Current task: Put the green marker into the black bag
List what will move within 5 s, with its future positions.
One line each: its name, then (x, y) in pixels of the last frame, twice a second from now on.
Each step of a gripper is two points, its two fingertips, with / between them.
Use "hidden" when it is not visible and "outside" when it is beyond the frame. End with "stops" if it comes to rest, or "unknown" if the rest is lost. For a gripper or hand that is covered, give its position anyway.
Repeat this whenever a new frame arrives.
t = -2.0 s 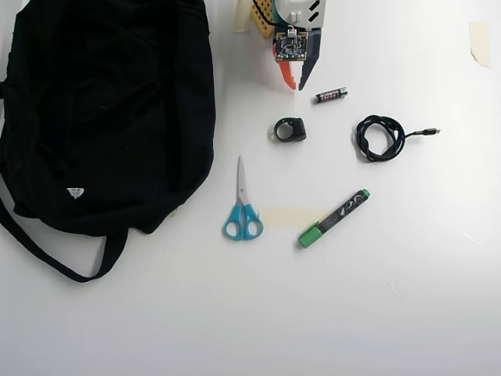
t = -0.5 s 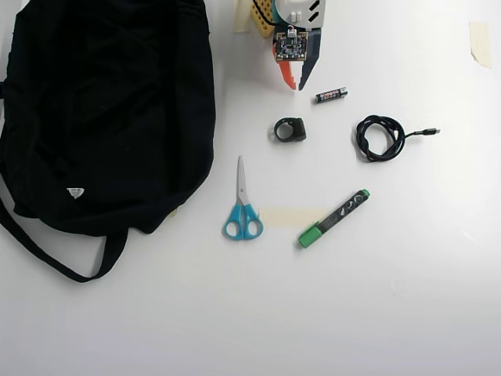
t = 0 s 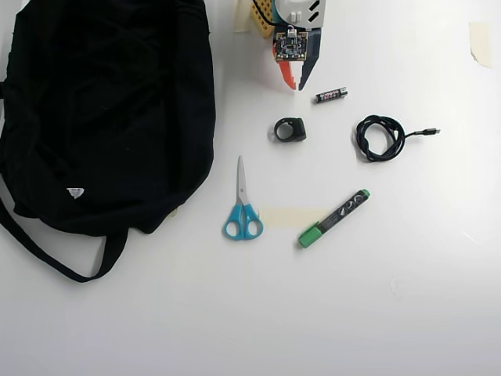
gripper: (300, 91)/(300, 91) (300, 91)/(300, 91) (301, 92)/(301, 92) (299, 94)/(299, 94) (307, 91)/(307, 92) (320, 106)/(320, 106) (313, 149)/(313, 149) (318, 193)/(318, 193) (316, 226)/(316, 226) (303, 227)/(303, 227) (298, 230)/(298, 230)

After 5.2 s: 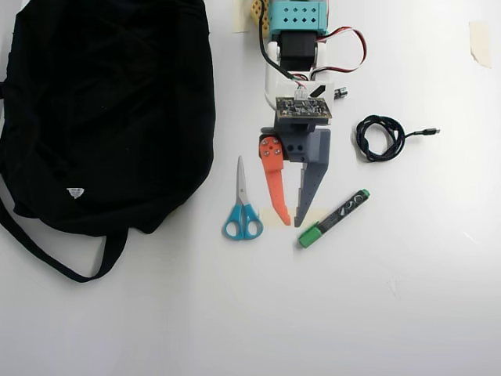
gripper: (295, 225)/(295, 225) (296, 190)/(296, 190) (301, 164)/(301, 164) (301, 158)/(301, 158) (310, 156)/(310, 156) (310, 155)/(310, 155) (310, 155)/(310, 155) (335, 161)/(334, 161) (362, 195)/(361, 196) (372, 203)/(370, 206) (353, 205)/(351, 207)

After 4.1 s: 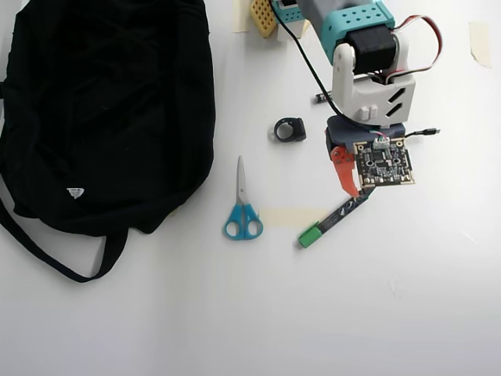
gripper: (364, 200)/(364, 200) (368, 202)/(363, 207) (350, 205)/(348, 207) (364, 206)/(358, 212) (380, 217)/(373, 223) (379, 209)/(368, 220) (375, 209)/(354, 229) (377, 212)/(354, 232) (380, 216)/(357, 239) (378, 215)/(351, 240) (363, 221)/(336, 245)

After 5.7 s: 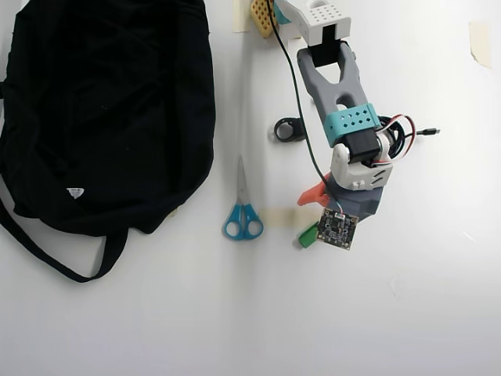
green marker: (334, 219) (334, 219) (334, 219) (334, 219) (334, 219) (334, 219) (334, 219) (334, 219) (338, 221) (346, 227) (349, 229)
gripper: (356, 225)/(331, 247) (365, 225)/(340, 247) (366, 225)/(343, 248) (368, 226)/(344, 249) (366, 223)/(343, 246) (365, 223)/(347, 240) (363, 220)/(346, 236) (360, 217)/(344, 234) (357, 213)/(347, 223) (357, 212)/(350, 220) (357, 211)/(354, 214)

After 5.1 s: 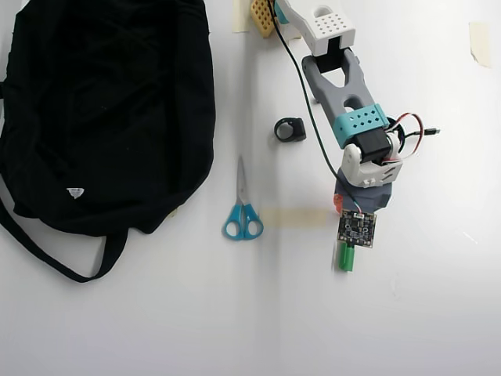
green marker: (349, 230) (350, 230) (350, 230) (348, 219) (349, 212) (347, 212) (345, 214) (343, 215) (337, 213) (335, 212) (333, 211)
gripper: (357, 211)/(354, 214) (360, 215)/(357, 218) (361, 216)/(358, 219) (361, 211)/(358, 214) (365, 206)/(362, 210) (361, 205)/(358, 209) (356, 206)/(352, 210) (357, 207)/(353, 211) (351, 208)/(347, 211) (345, 208)/(342, 212) (342, 203)/(339, 207)

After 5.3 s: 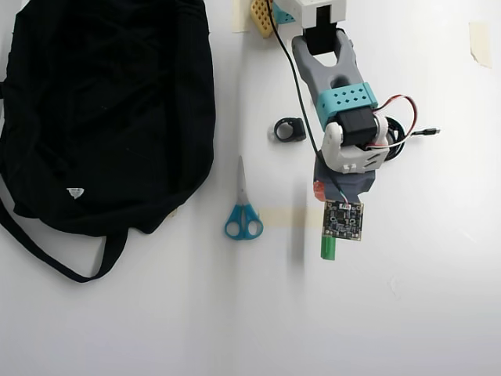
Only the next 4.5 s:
green marker: (332, 210) (325, 198) (322, 186) (308, 165) (270, 138) (190, 102) (115, 62) (112, 69) (109, 76) (109, 76)
gripper: (342, 205)/(339, 208) (333, 192)/(329, 196) (332, 183)/(328, 186) (319, 163)/(315, 166) (280, 141)/(275, 143) (204, 115)/(198, 114) (122, 69)/(117, 65) (106, 64)/(102, 60) (111, 78)/(85, 58) (216, 99)/(216, 99)

